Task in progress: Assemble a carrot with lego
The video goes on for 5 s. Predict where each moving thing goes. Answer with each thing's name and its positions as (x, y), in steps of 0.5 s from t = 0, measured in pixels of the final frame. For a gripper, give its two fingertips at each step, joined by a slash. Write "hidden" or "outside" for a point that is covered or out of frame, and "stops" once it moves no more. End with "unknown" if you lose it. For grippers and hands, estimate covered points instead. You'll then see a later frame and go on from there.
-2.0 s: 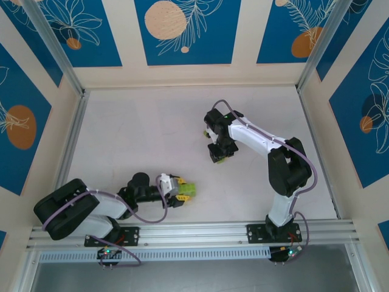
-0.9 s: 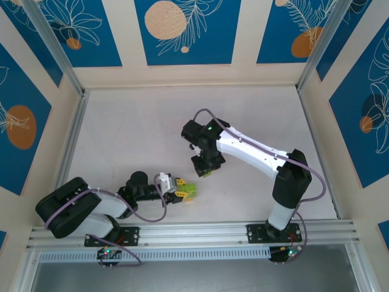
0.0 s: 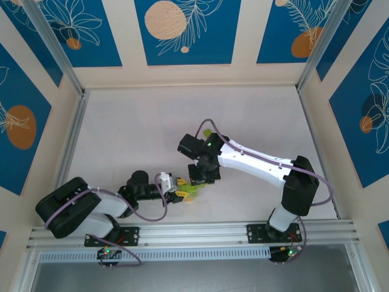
small green lego brick: (200, 184) (199, 184) (199, 185) (199, 186) (198, 186) (197, 186) (197, 187) (198, 186) (198, 185) (197, 182) (193, 179)
robot's left gripper: (187, 185)/(188, 192) (188, 184)/(189, 191) (188, 184)/(189, 191) (188, 184)/(189, 191) (188, 184)/(190, 191) (189, 184)/(190, 191) (187, 180)/(191, 201) (186, 175)/(191, 197) (186, 172)/(191, 193) (188, 173)/(191, 194) (189, 175)/(192, 196)
robot's right gripper: (197, 184)/(204, 183) (196, 183)/(202, 182) (195, 185)/(201, 185) (195, 186)/(201, 185) (195, 186)/(202, 185) (189, 187)/(203, 185) (193, 180)/(210, 178) (206, 197)/(222, 195) (203, 198)/(217, 196) (205, 190)/(219, 189) (203, 180)/(215, 178)

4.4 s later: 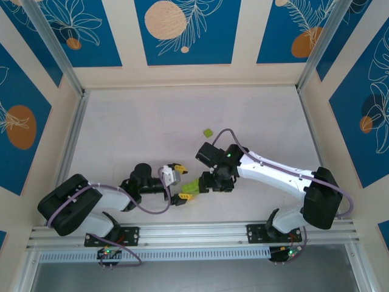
small green lego brick: (198, 182) (194, 180) (191, 177) (187, 174) (183, 179) stops
robot's left gripper: (187, 172)/(191, 193) (189, 175)/(192, 196) (189, 175)/(192, 196) (188, 173)/(192, 194) (188, 173)/(192, 193) (187, 171)/(192, 187) (191, 172)/(193, 184) stops
robot's right gripper: (205, 191)/(219, 190) (203, 182)/(216, 181) (200, 171)/(212, 170) (195, 168)/(206, 166) (187, 171)/(198, 168) (200, 156)/(212, 154) (205, 135)/(217, 133) (201, 127)/(212, 124) (204, 131)/(214, 128) (205, 133)/(213, 130) (207, 137)/(213, 135)

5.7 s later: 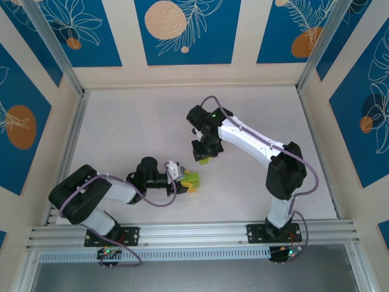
small green lego brick: (204, 160) (204, 168) (203, 174) stops
robot's right gripper: (201, 159)/(207, 157) (201, 166)/(207, 165) (199, 173)/(206, 172) (197, 173)/(203, 172) (197, 174)/(203, 173) (197, 174)/(203, 173) (198, 173)/(204, 172) (198, 174)/(204, 173) (198, 174)/(204, 173) (196, 174)/(211, 172) (200, 164)/(216, 162)

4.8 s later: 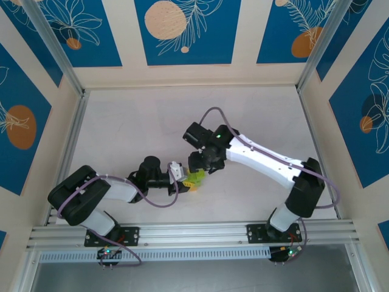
green and orange lego stack: (193, 181) (193, 181) (193, 181) (191, 181) (193, 180) (195, 179) (197, 178) (200, 176) stops
small green lego brick: (184, 178) (184, 179) (185, 177) (183, 177) (184, 178) (187, 172) (188, 169) (190, 166) stops
small green lego brick: (200, 174) (200, 175) (200, 175) (199, 174) (201, 173) (203, 170) (204, 167) (204, 163) (205, 159) stops
robot's left gripper: (193, 177)/(194, 184) (190, 170)/(195, 191) (188, 170)/(192, 191) (180, 168)/(188, 188) (187, 171)/(192, 186) (192, 174)/(194, 180) (194, 156)/(195, 161) (197, 148)/(200, 157) (175, 127)/(188, 137) (121, 138)/(142, 140) (111, 140)/(133, 140)
robot's right gripper: (196, 168)/(212, 166) (206, 170)/(222, 168) (211, 184)/(226, 181) (203, 191)/(217, 187) (207, 184)/(220, 180) (215, 181)/(228, 178) (220, 175)/(233, 172) (224, 177)/(237, 175) (227, 170)/(242, 169) (252, 142)/(269, 144) (250, 135)/(266, 136)

